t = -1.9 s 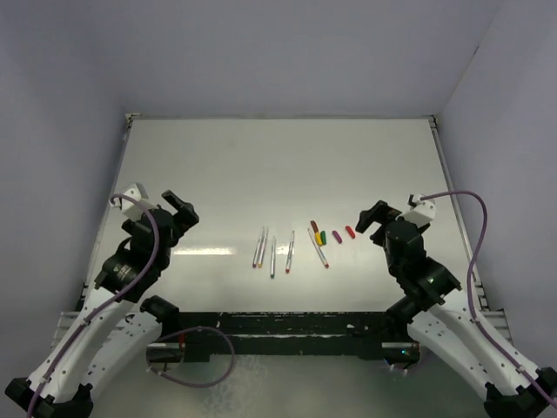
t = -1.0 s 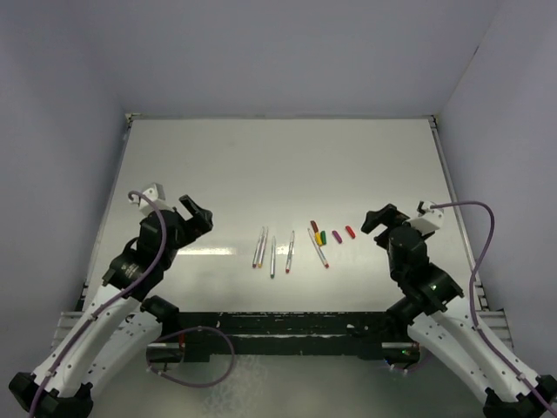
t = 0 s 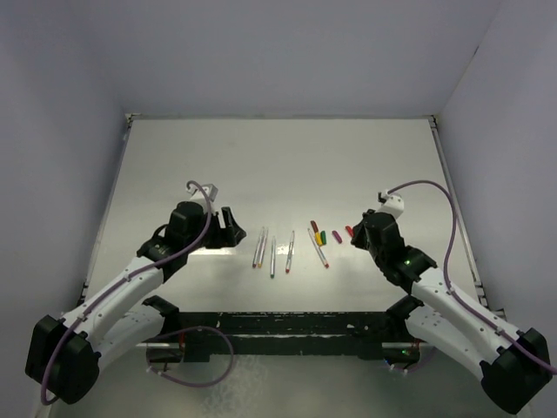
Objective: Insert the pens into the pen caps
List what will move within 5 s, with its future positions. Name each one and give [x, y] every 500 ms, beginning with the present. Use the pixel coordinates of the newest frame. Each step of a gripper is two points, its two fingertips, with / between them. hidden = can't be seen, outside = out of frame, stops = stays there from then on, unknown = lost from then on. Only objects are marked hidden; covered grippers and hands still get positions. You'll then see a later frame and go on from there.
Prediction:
white pen with purple end: [259, 247] [259, 247] [259, 247] [259, 247] [259, 247] [255, 246] [252, 245] stops
robot's left gripper: [226, 234]/[244, 233] [252, 245]/[253, 246] [244, 240]/[261, 243] [243, 238]/[258, 240] [241, 242]/[257, 244] [244, 242]/[258, 245] [247, 245]/[258, 247] [246, 250]/[252, 250] [241, 254]/[247, 254] [246, 248]/[251, 249] [248, 249]/[248, 249]
robot's right gripper: [354, 227]/[354, 227] [347, 221]/[352, 221] stops

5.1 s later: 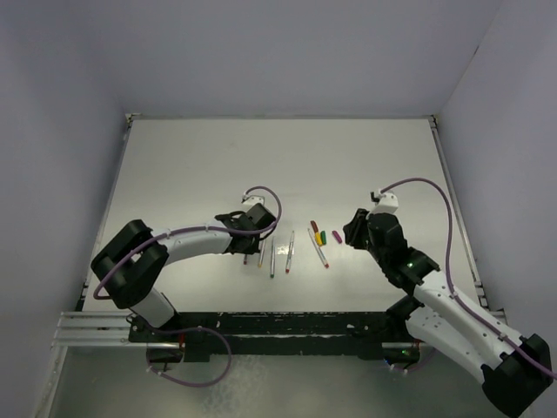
white pen with purple end: [249, 244] [243, 250] [242, 248] [242, 252] [243, 253] [245, 253] [245, 253] [254, 250] [280, 242] [294, 239] [295, 228]
purple pen cap: [337, 236] [337, 236] hidden [337, 236] [337, 236] [337, 237] [337, 237] hidden [323, 205] [310, 197] [306, 189]
robot's left gripper: [248, 249]/[248, 249] [243, 254]/[243, 254] [242, 253]/[242, 253] [242, 257]/[242, 257] [243, 257]/[243, 257] [244, 258]/[244, 258] [244, 258]/[244, 258] [252, 254]/[252, 254] [284, 252]/[284, 252] [294, 244]/[294, 244] [294, 233]/[294, 233]
robot's right gripper: [345, 227]/[353, 227] [340, 235]/[349, 235] [335, 236]/[343, 236] [331, 232]/[339, 232] [335, 233]/[343, 233] [335, 234]/[340, 234] [336, 234]/[338, 234] [337, 208]/[339, 208] [317, 204]/[319, 204] [309, 193]/[311, 192] [305, 185]/[307, 185]

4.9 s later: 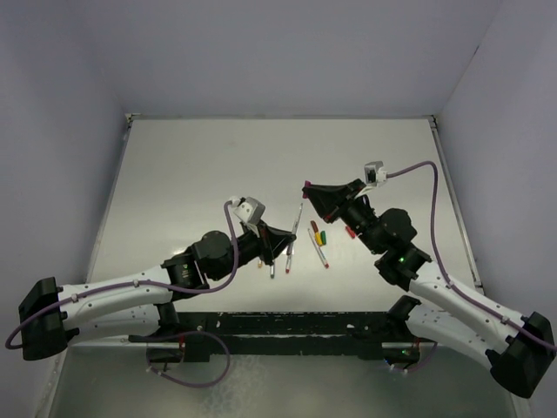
white pen with purple end: [295, 229] [294, 226] [293, 226] [292, 224] [289, 222] [286, 220] [281, 215] [276, 214] [258, 224] [243, 216] [232, 208]
purple pen cap: [306, 189] [303, 189] [302, 190] [298, 194] [293, 198] [287, 198] [284, 196] [277, 195] [259, 205] [243, 197] [232, 190]
robot's left gripper: [295, 235]/[295, 235] [293, 231]/[293, 231] [293, 231]/[293, 231] [292, 230]/[292, 230] [291, 227]/[291, 227] [288, 223]/[288, 223] [282, 217]/[282, 217] [276, 218]/[276, 218] [261, 228]/[261, 228] [234, 212]/[234, 212] [234, 212]/[234, 212]
robot's right gripper: [305, 186]/[307, 186] [303, 186]/[305, 185] [301, 188]/[302, 187] [299, 190]/[300, 189] [292, 197]/[293, 196] [285, 199]/[286, 198] [281, 199]/[282, 198] [275, 197]/[277, 196] [281, 189]/[294, 184] [301, 187]/[319, 184] [306, 203]/[335, 201]

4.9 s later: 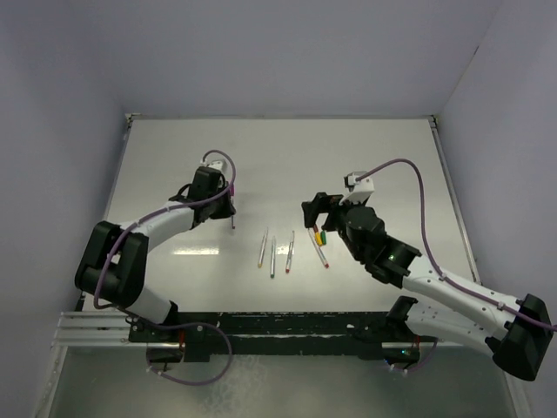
robot's left gripper: [234, 211]/[234, 211] [230, 215]/[232, 215] [226, 215]/[234, 214] [243, 212]/[250, 212] [254, 243]/[261, 244] [258, 252]/[265, 254] [260, 248]/[267, 250] [259, 248]/[264, 249] [258, 249]/[263, 250] [258, 251]/[261, 251] [260, 253]/[260, 253]
robot's right gripper: [305, 202]/[334, 199] [316, 204]/[338, 204] [314, 205]/[338, 205] [330, 199]/[349, 202] [328, 211]/[343, 214] [328, 217]/[341, 219] [327, 219]/[339, 221] [327, 217]/[338, 219] [329, 215]/[339, 218] stops

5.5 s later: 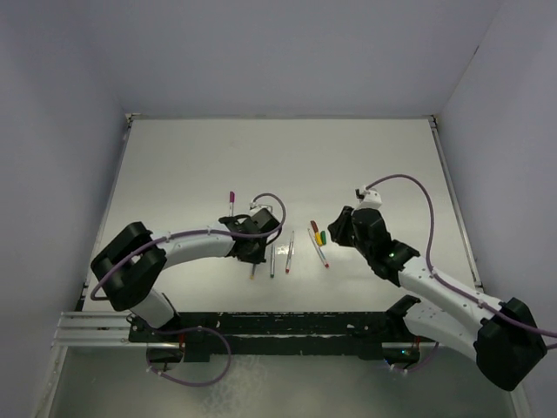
white pen with yellow end: [257, 259] [253, 259] [250, 266] [249, 272] [250, 271] [251, 271] [254, 269] [261, 264] [266, 254] [274, 238] [280, 224]
yellow pen cap: [318, 239] hidden hidden hidden hidden hidden hidden [315, 213] [302, 209] [299, 193] [294, 184]
robot's left gripper: [257, 260]/[257, 260] [253, 260]/[253, 260] [251, 270]/[251, 270] [250, 274]/[250, 274] [251, 274]/[251, 274] [251, 273]/[251, 273] [253, 273]/[253, 273] [262, 265]/[262, 265] [266, 258]/[266, 258] [275, 241]/[275, 241] [281, 225]/[281, 225]
robot's right gripper: [329, 226]/[334, 227] [315, 236]/[319, 236] [315, 234]/[317, 234] [317, 236]/[320, 236] [318, 237]/[321, 237] [319, 236]/[319, 236] [321, 222]/[321, 222] [322, 210]/[322, 210] [301, 210]/[301, 210] [298, 190]/[298, 190] [294, 179]/[294, 179]

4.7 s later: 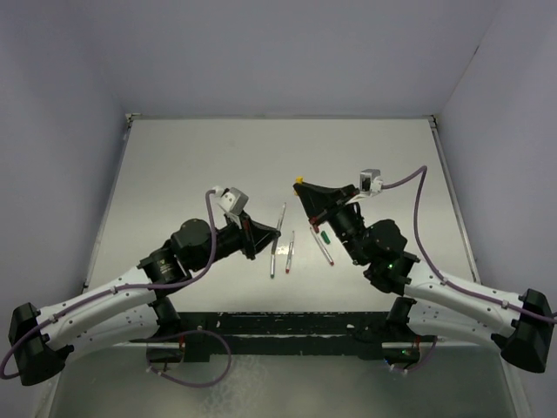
white pen with yellow end: [278, 228] [282, 220] [282, 220] [282, 220] [281, 218] [280, 216] [280, 215] [277, 210] [270, 207] [259, 204] [243, 194]
yellow pen cap: [298, 185] [292, 182] [288, 185] [288, 185] [285, 188] [282, 192] [282, 191] [281, 189] [271, 185] [257, 182] [241, 175]
robot's left gripper: [279, 231]/[279, 231] [282, 224]/[282, 224] [282, 224]/[282, 224] [282, 224]/[282, 224] [282, 222]/[282, 222] [280, 218]/[280, 218] [280, 216]/[280, 216] [277, 210]/[277, 210] [274, 208]/[274, 208] [262, 209]/[262, 209] [245, 197]/[245, 197]
robot's right gripper: [298, 182]/[298, 182] [292, 178]/[292, 178] [289, 182]/[289, 182] [288, 182]/[288, 182] [286, 184]/[286, 184] [281, 190]/[281, 190] [279, 192]/[279, 192] [276, 191]/[276, 191] [271, 190]/[274, 189] [292, 195]/[306, 190] [305, 211]/[320, 207]

